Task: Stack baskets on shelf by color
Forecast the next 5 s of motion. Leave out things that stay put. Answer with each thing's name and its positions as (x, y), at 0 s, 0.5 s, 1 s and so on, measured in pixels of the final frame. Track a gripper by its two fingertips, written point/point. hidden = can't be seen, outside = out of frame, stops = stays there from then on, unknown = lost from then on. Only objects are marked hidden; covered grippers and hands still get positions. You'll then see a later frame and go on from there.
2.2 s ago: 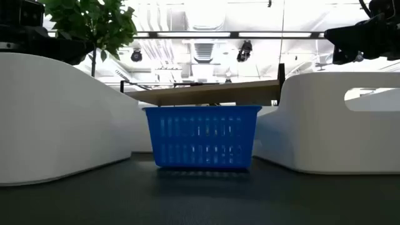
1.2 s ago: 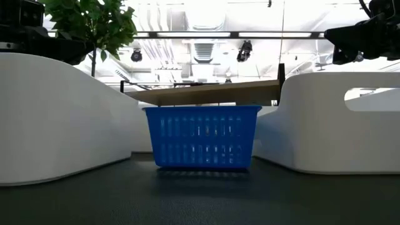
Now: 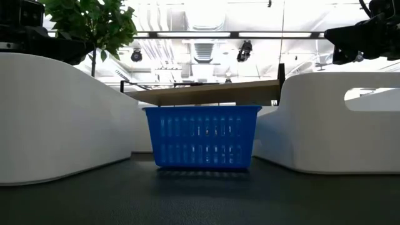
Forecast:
white plastic basket with handle slots: (338, 124) (338, 124) (338, 124) (338, 124) (338, 124) (338, 124) (338, 124) (338, 124) (338, 124) (341, 123) (341, 89)
left gripper: (94, 46)/(94, 46) (94, 46)/(94, 46) (94, 46)/(94, 46) (75, 50)/(78, 49) (71, 36)/(73, 35) stops
right gripper: (324, 34)/(326, 35) (324, 34)/(325, 35) (324, 34)/(325, 35) (326, 11)/(327, 13) outside outside outside (366, 5)/(362, 5) (373, 86)/(369, 91) (399, 96)/(391, 97) (398, 35)/(391, 35)

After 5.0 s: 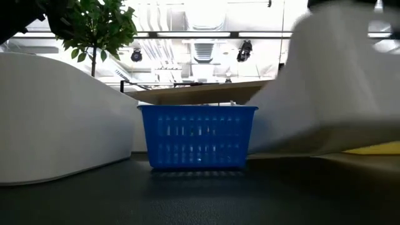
white plastic basket with handle slots: (341, 89) (270, 40) (213, 8) (219, 27) (240, 53) (244, 61) stops
blue slotted basket: (198, 136) (179, 136) (168, 136) stops
left gripper: (71, 36)/(73, 35) (71, 36)/(73, 35) (71, 36)/(73, 35) (71, 36)/(73, 35) (71, 36)/(73, 35) (71, 36)/(73, 35) (71, 36)/(73, 35) (49, 34)/(52, 32) (22, 32)/(25, 28) outside outside
right gripper: (398, 35)/(391, 35) outside outside (233, 24)/(235, 22) (240, 39)/(243, 38) (248, 45)/(251, 45) (253, 41)/(256, 40) outside outside outside outside

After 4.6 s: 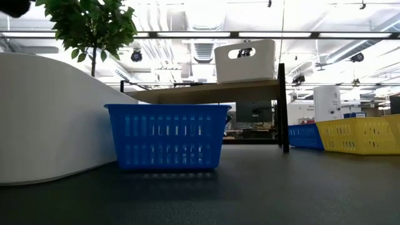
blue slotted basket: (168, 136) (168, 136) (168, 136) (168, 136) (168, 136) (168, 136) (168, 136) (168, 136) (175, 123) (182, 110) (175, 64)
left gripper: outside outside outside outside (136, 46)/(159, 39) (141, 69)/(151, 52) (169, 93)/(173, 83) (159, 112)/(162, 106) (165, 96)/(167, 91) (171, 80)/(173, 76) outside

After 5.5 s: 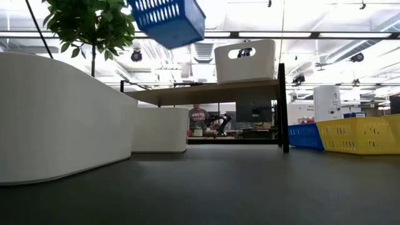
blue slotted basket: (168, 19) (178, 53) (183, 69) (184, 73) (184, 74) (184, 74) (184, 74) (184, 74) (185, 74) (190, 74) (193, 74)
left gripper: outside (173, 57)/(174, 54) (161, 55)/(176, 57) (142, 51)/(178, 60) (172, 44)/(191, 48) (202, 49)/(203, 47) (201, 55)/(203, 53) (179, 54)/(181, 52) (162, 55)/(163, 54) (166, 60)/(168, 59) (169, 66)/(172, 64)

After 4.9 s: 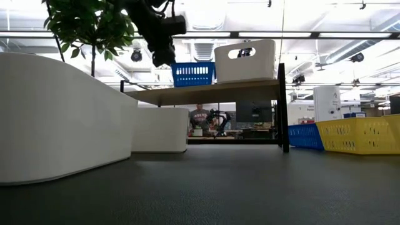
left gripper: (169, 65)/(172, 64) (170, 68)/(173, 67) (172, 72)/(175, 70) (176, 64)/(178, 62) (182, 39)/(185, 37) (189, 14)/(191, 12) (176, 43)/(180, 39) (167, 70)/(168, 65) (159, 92)/(157, 86) (154, 111)/(150, 105) (159, 114)/(158, 111)

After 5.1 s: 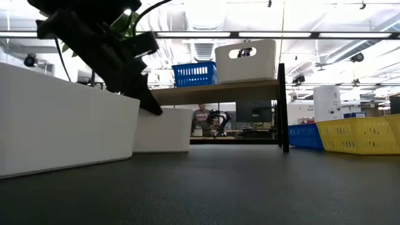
white plastic basket with handle slots: (149, 130) (164, 116) (182, 108) (189, 128) (189, 128) (189, 128) (189, 128) (189, 128) (189, 128) (208, 127) (227, 126)
left gripper: (160, 114)/(160, 112) (180, 94)/(181, 92) (201, 78)/(201, 75) (202, 77)/(146, 84) outside outside outside outside outside outside outside
right gripper: outside outside outside outside outside outside (181, 25)/(187, 26) (160, 76)/(169, 71) (164, 107)/(170, 102) (213, 112)/(214, 109) (258, 111)/(256, 107)

